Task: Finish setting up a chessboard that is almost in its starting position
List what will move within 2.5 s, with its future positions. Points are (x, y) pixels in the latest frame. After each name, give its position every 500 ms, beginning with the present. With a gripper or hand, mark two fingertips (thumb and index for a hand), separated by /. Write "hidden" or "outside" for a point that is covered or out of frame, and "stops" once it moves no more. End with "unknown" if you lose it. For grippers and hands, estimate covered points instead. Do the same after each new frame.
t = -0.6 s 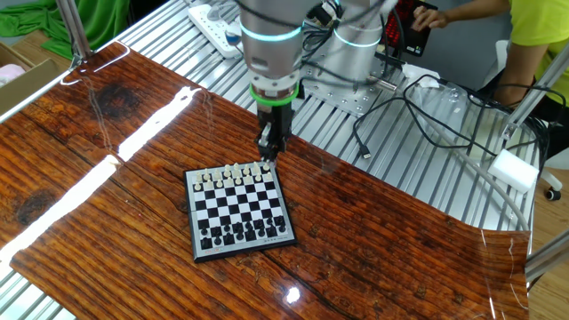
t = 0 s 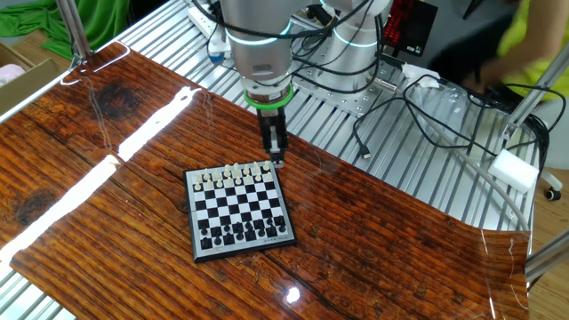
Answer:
human hand: (468, 82)/(464, 88) (468, 46)/(461, 51) (468, 9)/(463, 12) outside outside outside
gripper: (282, 163)/(281, 156) (292, 146)/(289, 143) (290, 149)/(290, 149) (293, 146)/(293, 146) (297, 142)/(297, 142) (297, 143)/(297, 143)

